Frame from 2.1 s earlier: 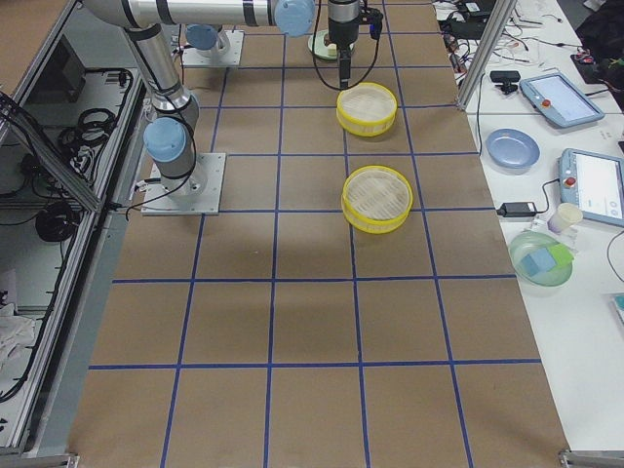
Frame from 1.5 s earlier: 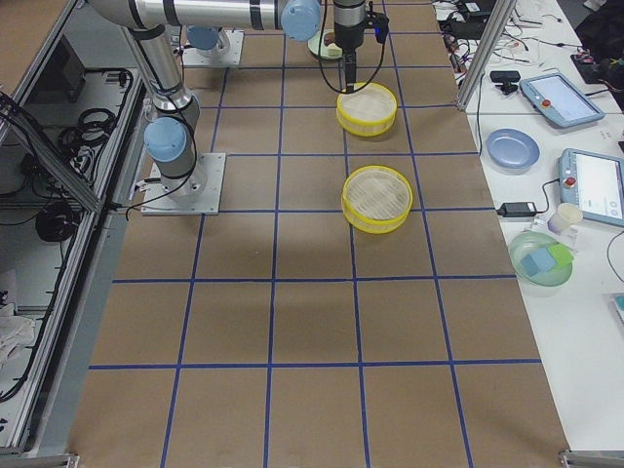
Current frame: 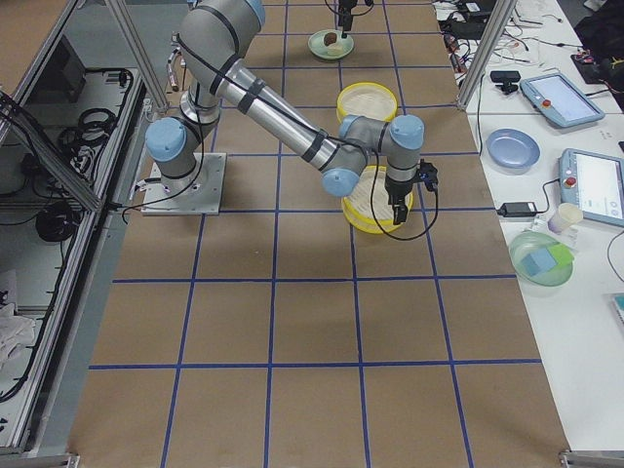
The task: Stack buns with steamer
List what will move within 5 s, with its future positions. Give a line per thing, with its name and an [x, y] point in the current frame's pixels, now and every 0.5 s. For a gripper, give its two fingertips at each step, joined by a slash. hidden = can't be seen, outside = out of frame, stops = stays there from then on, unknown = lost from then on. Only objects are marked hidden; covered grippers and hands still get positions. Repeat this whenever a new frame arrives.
yellow steamer tray: [376, 199] [376, 199] [377, 196] [377, 192] [377, 189] [377, 174] [377, 160] [376, 149] [374, 128] [371, 94] [371, 93]
white bun: [333, 49] [333, 49] [346, 51] [360, 53] [374, 55] [373, 74] hidden hidden hidden hidden hidden
robot's left gripper: [340, 24]/[344, 35] [337, 37]/[340, 46] [337, 44]/[338, 47] [354, 35]/[355, 36] [377, 46]/[378, 46] [377, 72]/[377, 72] [368, 78]/[375, 79] [365, 73]/[378, 75] [366, 48]/[376, 55] [350, 11]/[357, 22] [331, 15]/[341, 25]
robot's right gripper: [392, 203]/[396, 223] [386, 223]/[390, 236] [386, 226]/[387, 231] [387, 226]/[388, 228] [385, 216]/[386, 218] [382, 201]/[382, 203] [381, 178]/[381, 180] [380, 171]/[380, 173] [377, 156]/[377, 158] [368, 117]/[368, 118] [366, 106]/[366, 107]

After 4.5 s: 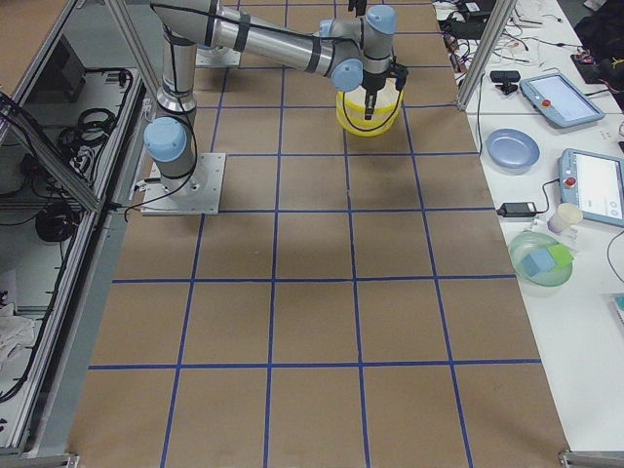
robot's left gripper: [351, 11]/[358, 22] [332, 14]/[342, 25] [326, 27]/[337, 38] [325, 33]/[336, 44] [329, 37]/[333, 41] [338, 30]/[340, 32] [349, 17]/[351, 19] [360, 21]/[361, 22] [370, 34]/[372, 34] [373, 52]/[375, 52] [369, 64]/[376, 63]
robot's right gripper: [369, 118]/[369, 120] [366, 106]/[366, 107] [369, 111]/[369, 112] [369, 112]/[368, 113] [369, 112]/[369, 113] [367, 114]/[367, 116] [366, 117]/[365, 118] [367, 117]/[367, 119] [368, 91]/[366, 104] [355, 66]/[358, 85] [346, 66]/[352, 85]

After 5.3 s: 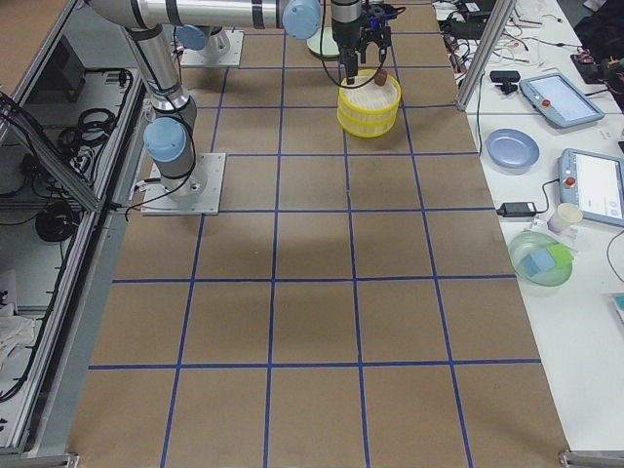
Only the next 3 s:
robot's left gripper: [365, 62]/[381, 60] [367, 46]/[384, 45] [364, 15]/[373, 20] outside outside stops

